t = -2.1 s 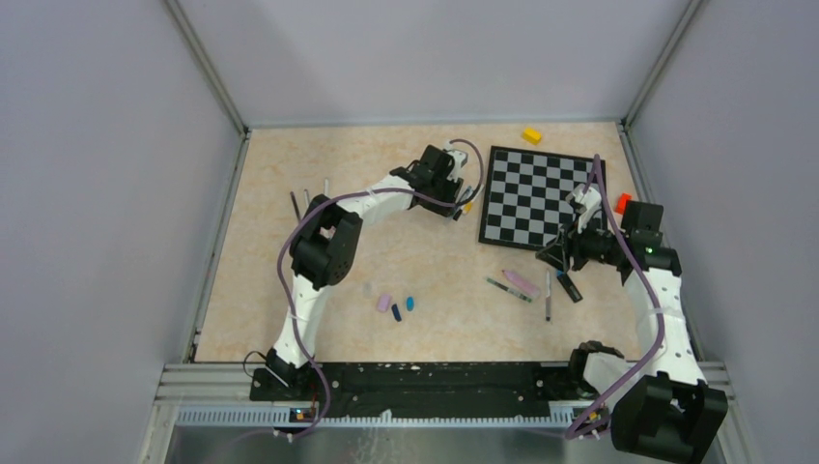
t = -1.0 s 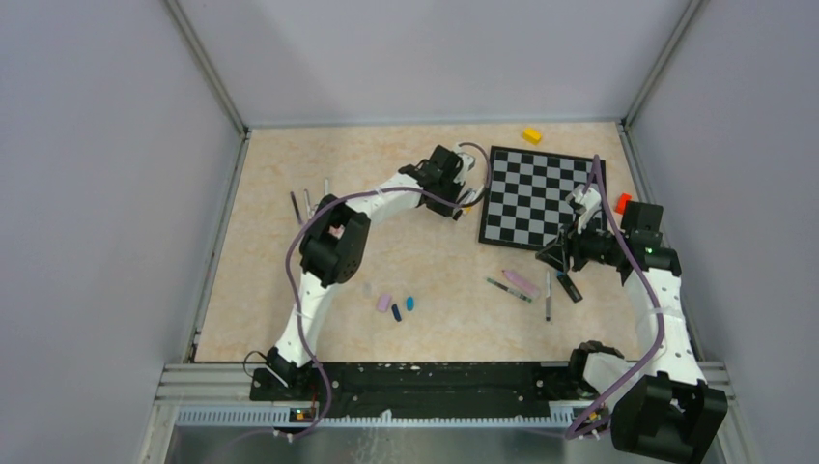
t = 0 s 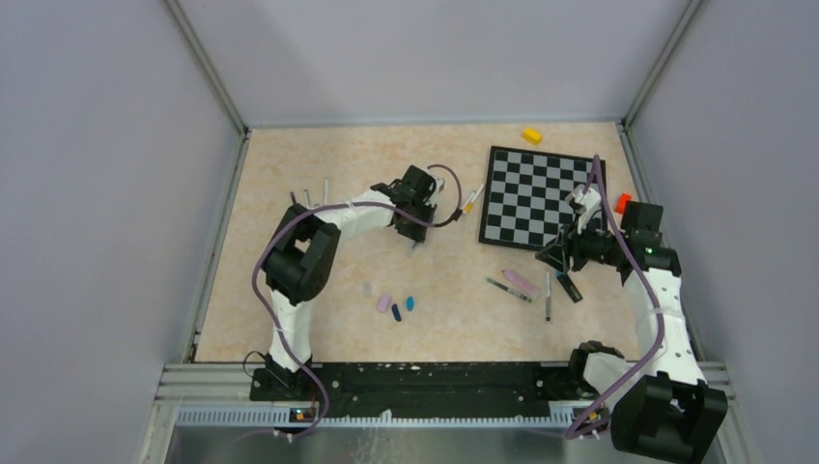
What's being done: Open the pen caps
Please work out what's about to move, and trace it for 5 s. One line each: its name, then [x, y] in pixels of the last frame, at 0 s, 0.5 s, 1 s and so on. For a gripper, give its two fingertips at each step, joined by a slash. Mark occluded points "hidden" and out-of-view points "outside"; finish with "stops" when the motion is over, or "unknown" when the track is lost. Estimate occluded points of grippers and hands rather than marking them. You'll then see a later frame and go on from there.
blue pen: [424, 228] [425, 228] [435, 255] [454, 299] [470, 316] [485, 333] [492, 337] [493, 318] [487, 295] [486, 286] [484, 278]
clear pen cap: [415, 245] [417, 245] [426, 273] [442, 318] [457, 333] [472, 347] [475, 349] [473, 324] [467, 292] [464, 282] [462, 273]
robot's left gripper: [417, 239]/[422, 241] [419, 240]/[419, 240] [435, 258]/[435, 258] [458, 314]/[458, 314] [482, 328]/[482, 328] [494, 334]/[494, 334] [497, 333]/[497, 333] [461, 279]/[476, 291] [443, 280]/[457, 282] [438, 271]/[451, 272] [440, 263]/[454, 262]
robot's right gripper: [537, 254]/[545, 245] [536, 256]/[545, 247] [523, 294]/[528, 268] [515, 310]/[513, 282] [512, 318]/[502, 290] [506, 326]/[495, 310] [498, 327]/[497, 326] [499, 323]/[498, 321] [491, 299]/[491, 297] [495, 293]/[495, 292] [491, 286]/[492, 285]

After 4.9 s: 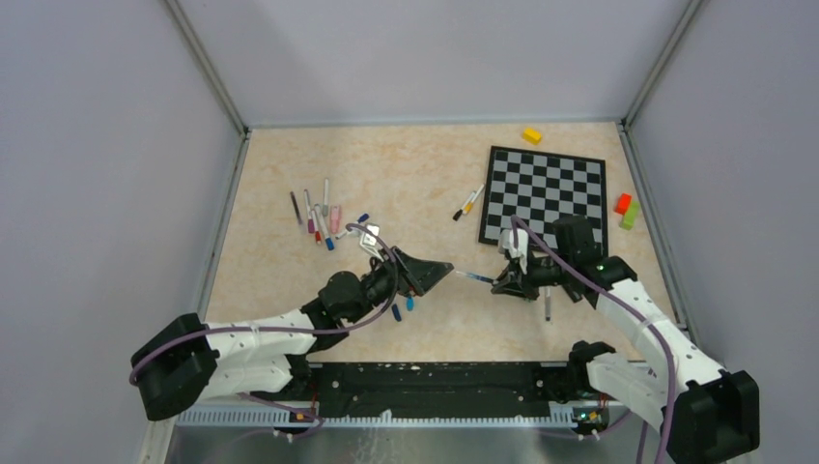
blue pen: [484, 278] [487, 276] [489, 274] [487, 275] [506, 263] [524, 251] [529, 249] [550, 254] [580, 269] [579, 283] [578, 290]
clear pen cap: [462, 273] hidden hidden hidden hidden hidden hidden hidden [433, 305] stops
robot's left gripper: [438, 265]/[452, 264] [457, 262]/[470, 259] [465, 261]/[467, 260] [443, 249]/[443, 249] [420, 241]/[420, 241] [431, 296]/[433, 296] [425, 301]/[432, 304] [426, 289]/[439, 293] [399, 275]/[429, 288] [400, 272]/[429, 285] [405, 271]/[433, 285]
robot's right gripper: [492, 287]/[492, 285] [490, 282]/[490, 280] [488, 280]/[488, 278] [486, 279]/[486, 278] [507, 271]/[507, 270] [529, 261]/[530, 259] [533, 260]/[534, 259] [550, 260]/[551, 259] [582, 282]/[583, 282] [582, 288]/[585, 286] [580, 290]/[585, 288]

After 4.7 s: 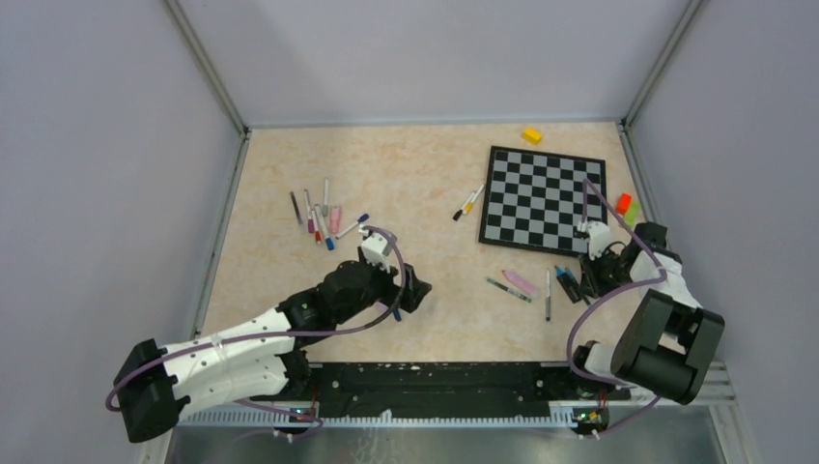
white marker with black tip: [470, 201] [470, 201] [470, 201] hidden hidden hidden hidden [450, 282] [477, 306] [502, 313] [505, 311]
black marker cap: [457, 215] [457, 215] [457, 215] hidden hidden hidden hidden [436, 300] [461, 323] [485, 326] [485, 318]
robot's left gripper: [401, 272]/[430, 285] [412, 261]/[439, 276] [439, 226]/[466, 239] [446, 205]/[463, 213] [452, 211]/[462, 217] [457, 212]/[459, 213] [440, 221]/[441, 221] [441, 281]/[442, 281] [469, 317]/[470, 318] [491, 322]/[492, 322] [490, 316]/[496, 318]
robot's right gripper: [580, 291]/[585, 289] [580, 274]/[588, 269] [551, 254]/[558, 247] [551, 254]/[559, 246] [551, 254]/[559, 246] [551, 254]/[559, 246] [550, 256]/[557, 248] [529, 293]/[534, 268] [511, 317]/[502, 290] [501, 319]/[494, 307] [499, 316]/[498, 314]

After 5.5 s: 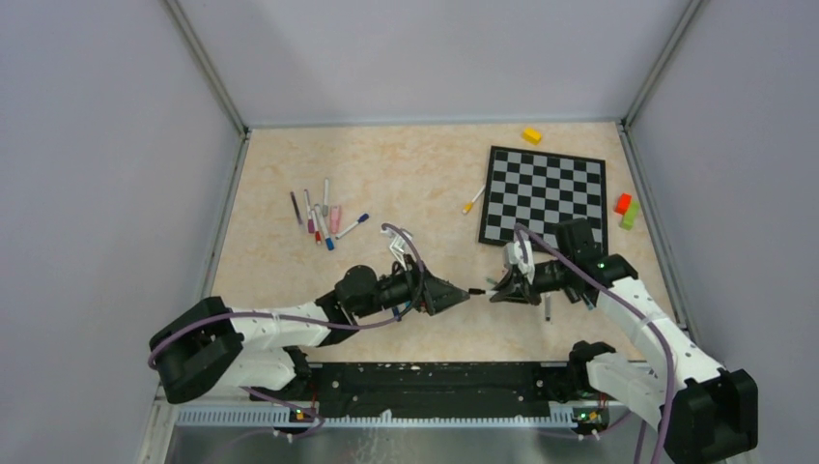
white marker with black tip: [498, 294] [495, 287] [494, 287] [495, 292] [515, 281] [531, 270] [537, 267] [538, 266] [542, 265] [549, 263] [570, 263]
black marker cap: [476, 291] [473, 282] [471, 279] [448, 266] [429, 264] hidden hidden hidden hidden [449, 302] [449, 302]
robot's left gripper: [456, 286]/[469, 293] [463, 280]/[473, 279] [473, 278]/[476, 277] [467, 280]/[467, 280] [414, 248]/[414, 248] [452, 294]/[452, 294] [453, 305]/[455, 305] [445, 301]/[449, 303] [443, 293]/[449, 295] [445, 290]/[452, 294] [425, 272]/[450, 285]
robot's right gripper: [489, 296]/[489, 294] [482, 291]/[482, 289] [481, 291]/[481, 289] [480, 293]/[480, 291] [496, 291]/[496, 290] [526, 268]/[526, 267] [529, 267]/[529, 266] [529, 267]/[530, 266] [534, 265]/[535, 264] [538, 264]/[539, 263] [571, 263]/[572, 262]

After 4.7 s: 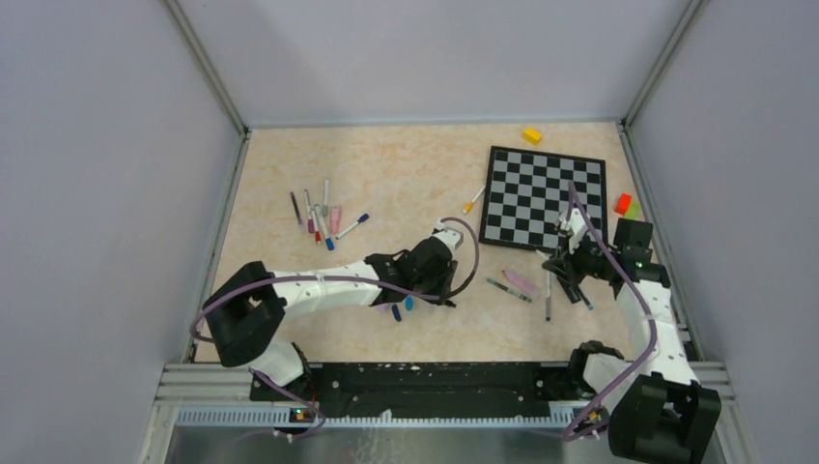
white marker with black tip: [553, 263] [582, 263] [585, 275] [586, 281] [586, 281] [586, 281] [586, 281] [586, 281] [586, 281] [586, 281] hidden
white marker with yellow tip: [475, 199] [475, 199] [475, 199] [475, 199] [475, 199] hidden hidden hidden hidden hidden [458, 252]
yellow marker cap: [467, 209] [467, 209] [467, 209] [467, 209] [467, 209] hidden hidden hidden hidden hidden [445, 266]
robot's left gripper: [442, 291]/[449, 294] [417, 273]/[445, 291] [411, 266]/[439, 286] [410, 266]/[438, 286] [418, 261]/[446, 281] [432, 237]/[460, 250] [455, 200]/[475, 211] [464, 198]/[474, 205] [468, 204]/[469, 205] [438, 225]/[439, 225] [452, 260]/[453, 260]
robot's right gripper: [545, 262]/[546, 261] [576, 266]/[577, 266] [579, 274]/[582, 273] [579, 279]/[586, 277] [578, 267]/[586, 264] [567, 265]/[574, 261] [565, 263]/[572, 258] [563, 264]/[570, 259] [563, 264]/[570, 259] [558, 267]/[564, 261] [533, 286]/[536, 272]

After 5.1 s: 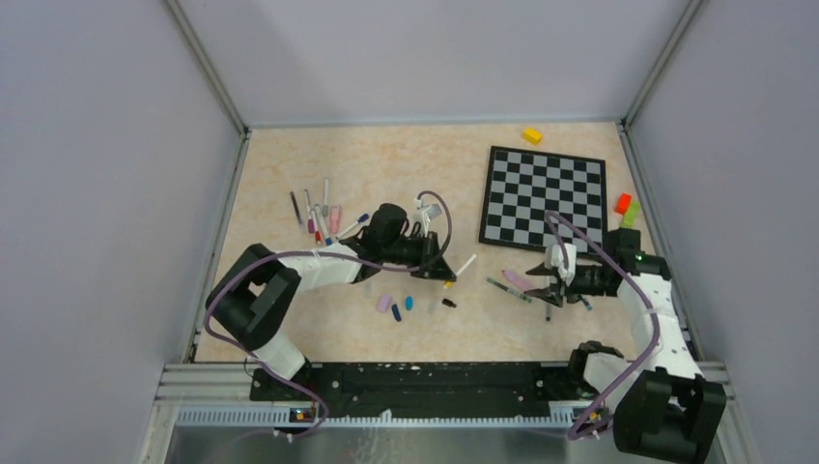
white marker with yellow tip: [461, 270] [490, 301] [503, 309] [502, 302] [502, 295] [500, 291] [499, 290] [499, 292] [508, 290] [525, 278] [542, 267]
yellow marker cap: [448, 285] [475, 313] [485, 317] [483, 305] [480, 292] [478, 288] [477, 287] [476, 287] hidden hidden hidden
robot's left gripper: [455, 278]/[456, 278] [483, 307]/[483, 307] [493, 312]/[494, 312] [482, 294]/[494, 299] [460, 287]/[472, 289] [474, 286]/[479, 285] [480, 287]/[483, 286] [474, 287]/[475, 287] [433, 261]/[433, 260] [467, 300]/[468, 300] [467, 303]/[470, 304]
robot's right gripper: [524, 291]/[525, 274] [505, 306]/[499, 287] [500, 312]/[498, 308] [499, 314]/[498, 312] [491, 299]/[491, 297] [487, 293]/[487, 291] [486, 294]/[486, 292] [484, 295]/[484, 293] [496, 293]/[496, 291] [535, 265]/[535, 263] [537, 264]/[538, 263]

